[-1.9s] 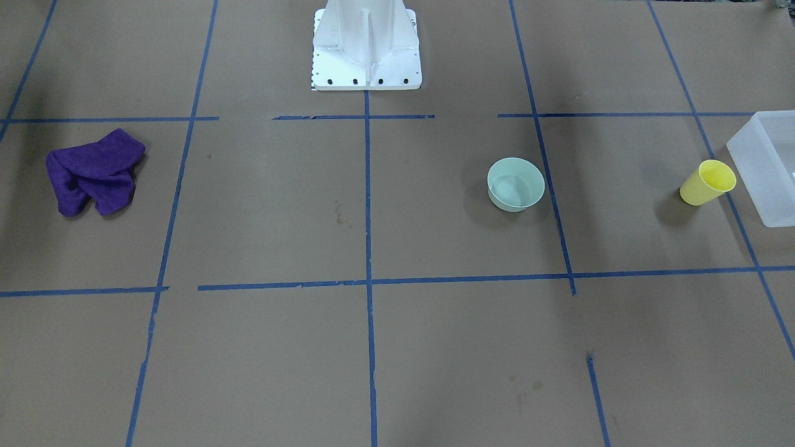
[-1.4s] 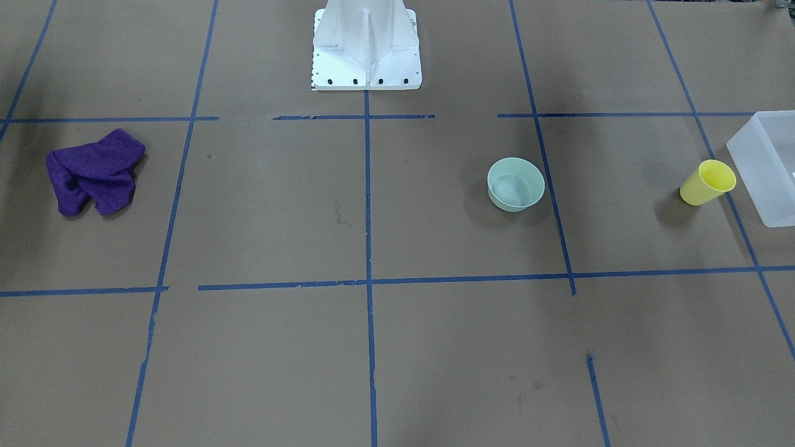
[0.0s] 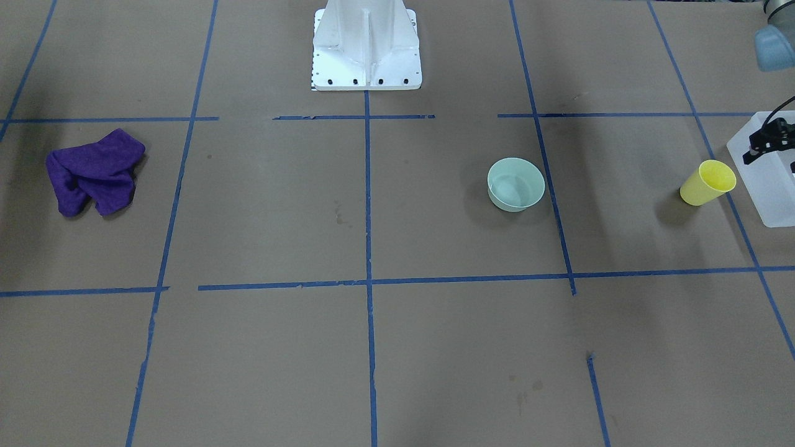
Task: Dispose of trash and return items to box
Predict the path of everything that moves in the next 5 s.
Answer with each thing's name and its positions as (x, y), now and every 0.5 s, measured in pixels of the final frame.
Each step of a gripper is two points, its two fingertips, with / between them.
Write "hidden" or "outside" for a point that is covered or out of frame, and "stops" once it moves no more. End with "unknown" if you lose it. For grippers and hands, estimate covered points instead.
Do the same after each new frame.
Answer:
yellow cup: (707, 183) (707, 183) (707, 183) (707, 183) hidden hidden hidden (793, 169) stops
robot's left gripper: (784, 172)/(742, 163) (763, 182)/(722, 173) (743, 183)/(705, 173) (716, 185)/(701, 180) (731, 181)/(729, 180) outside outside outside outside outside outside
robot's right gripper: outside outside outside outside outside outside outside outside outside outside (15, 173)/outside

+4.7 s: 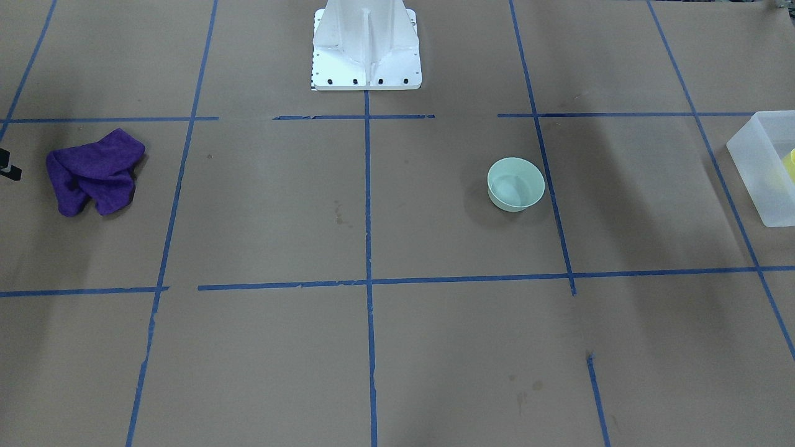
purple cloth: (96, 171) (96, 171) (96, 171) (79, 177) (46, 188) (13, 199) hidden hidden hidden hidden hidden
robot's left gripper: outside outside outside outside outside/(774, 166) (703, 189)/(664, 184) (634, 193)/(596, 190) (612, 191)/(575, 189) (578, 190)/(541, 191) (545, 180)/(509, 183) (546, 177)/(510, 182)
robot's right gripper: (6, 175)/outside (41, 175)/outside (70, 157)/(26, 160) (66, 158)/(35, 160) (42, 157)/(40, 157) outside outside outside outside outside outside

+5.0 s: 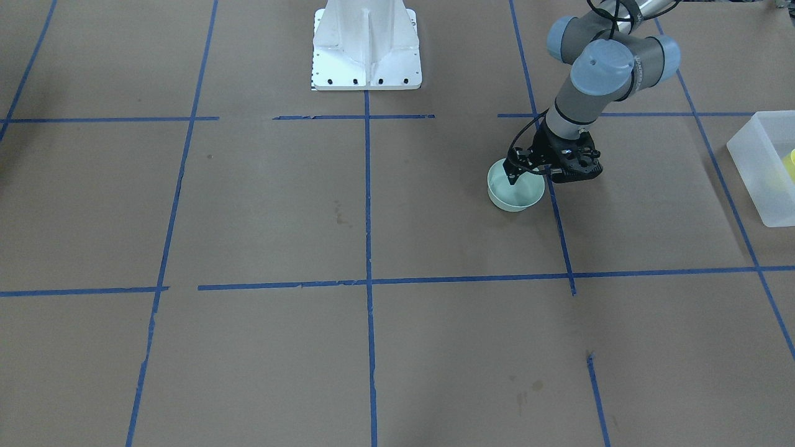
robot's left gripper: (546, 177)/(510, 182) (540, 181)/(515, 185) (546, 184)/(545, 185) (687, 183)/(685, 183) outside outside outside outside outside outside (792, 178)/(744, 168)

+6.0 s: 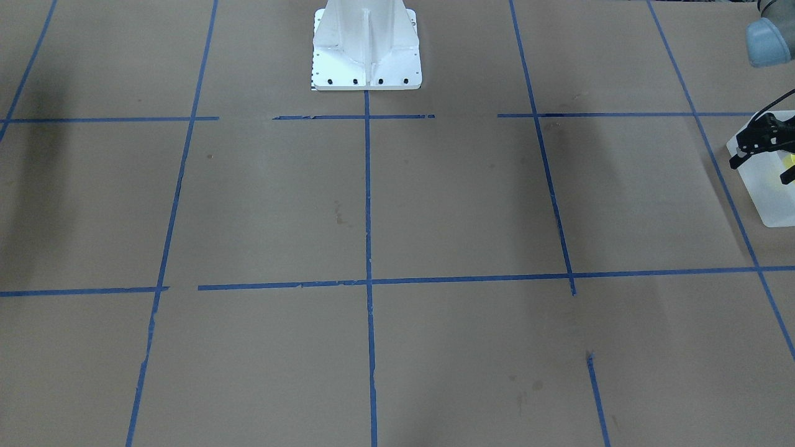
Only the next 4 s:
robot's left gripper: (779, 182)/(733, 168) outside/(750, 163) outside/(772, 154) outside/(773, 142) outside/(777, 144) outside/(779, 150) stops

